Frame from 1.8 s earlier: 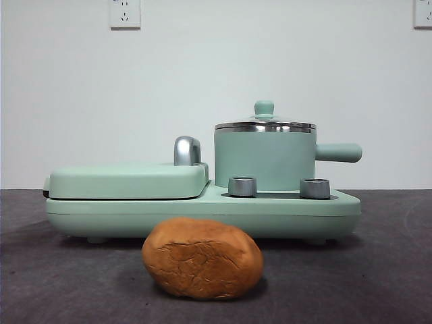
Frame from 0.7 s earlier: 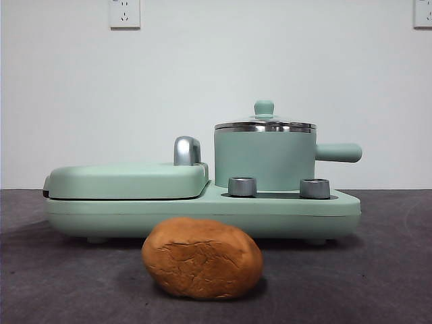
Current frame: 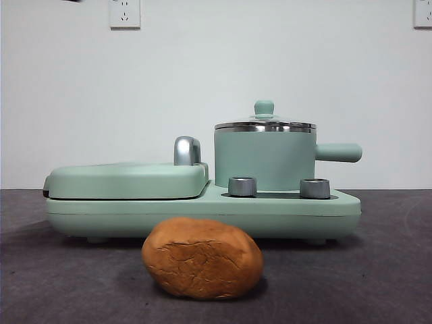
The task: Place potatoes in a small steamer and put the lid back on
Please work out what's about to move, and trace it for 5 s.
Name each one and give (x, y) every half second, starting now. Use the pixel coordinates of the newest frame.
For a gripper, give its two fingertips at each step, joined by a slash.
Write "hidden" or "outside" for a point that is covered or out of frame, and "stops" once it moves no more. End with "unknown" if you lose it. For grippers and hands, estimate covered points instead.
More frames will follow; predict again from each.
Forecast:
glass lid with green knob: (265, 119) (265, 119) (265, 119) (265, 119) (265, 119) (266, 119) (266, 118) (267, 118) (263, 102) (250, 64) (221, 19)
left gripper: outside (176, 35)/(199, 23) (232, 65)/(256, 58) (251, 92)/(274, 87) (256, 109)/(279, 108) (265, 113)/(276, 112) (271, 112)/(275, 110) (272, 112)/(276, 109) (268, 92)/(272, 90) (257, 50)/(261, 48) (227, 8)/(233, 8)

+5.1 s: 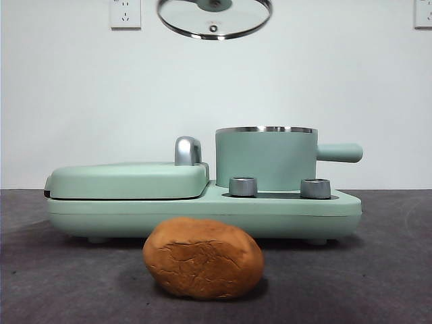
glass lid with green knob: (215, 9) (175, 10) (105, 20) (55, 22) (43, 14) (40, 12) stops
brown potato: (203, 259) (203, 259) (203, 259) (203, 259) (203, 259) (203, 259) (213, 234) (262, 105) (278, 58) (262, 89) (258, 122)
left gripper: (220, 0)/(226, 0) (183, 0)/(190, 0) (105, 0)/(116, 0) (50, 0)/(64, 0) (38, 0)/(52, 0) (35, 0)/(49, 0) stops
right gripper: outside outside outside (298, 102)/(312, 106) (237, 198)/(246, 194) (214, 252)/(224, 242) (226, 245)/(241, 235) (269, 104)/(299, 104) (277, 53)/(308, 55) (260, 87)/(285, 86) (255, 120)/(279, 118)

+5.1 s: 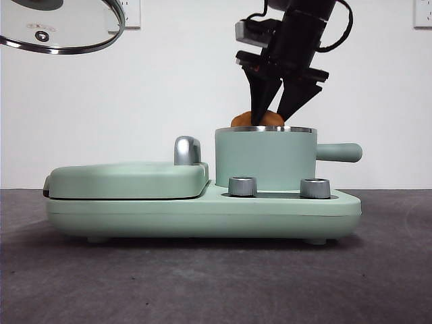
glass lid with green knob: (38, 9) (38, 9) (39, 9) (46, 3) (87, 8) (165, 27) (228, 45) (257, 74) (261, 96) (262, 113) (263, 117)
left gripper: (34, 0)/(47, 0) (34, 0)/(47, 0) (34, 0)/(47, 0) outside outside (182, 8)/(190, 6) (233, 29)/(239, 26) (261, 63)/(266, 60) (265, 86)/(270, 84) (267, 104)/(271, 102) (267, 109)/(272, 107)
right gripper: (255, 124)/(278, 122) (262, 142)/(283, 141) (272, 43)/(300, 50) outside outside outside outside outside outside outside outside

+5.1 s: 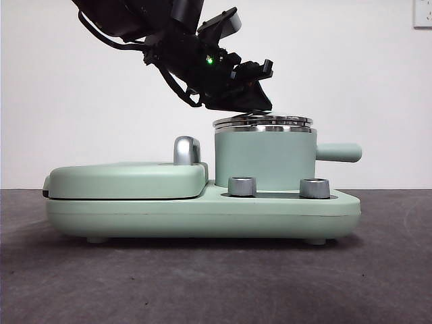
left gripper: (267, 109)/(272, 107) (271, 112)/(277, 109) (271, 112)/(277, 109) (271, 112)/(276, 110) (266, 113)/(275, 111) (249, 88)/(271, 82) (211, 55)/(246, 41) (123, 41)/(160, 24) (43, 55)/(84, 35) outside outside

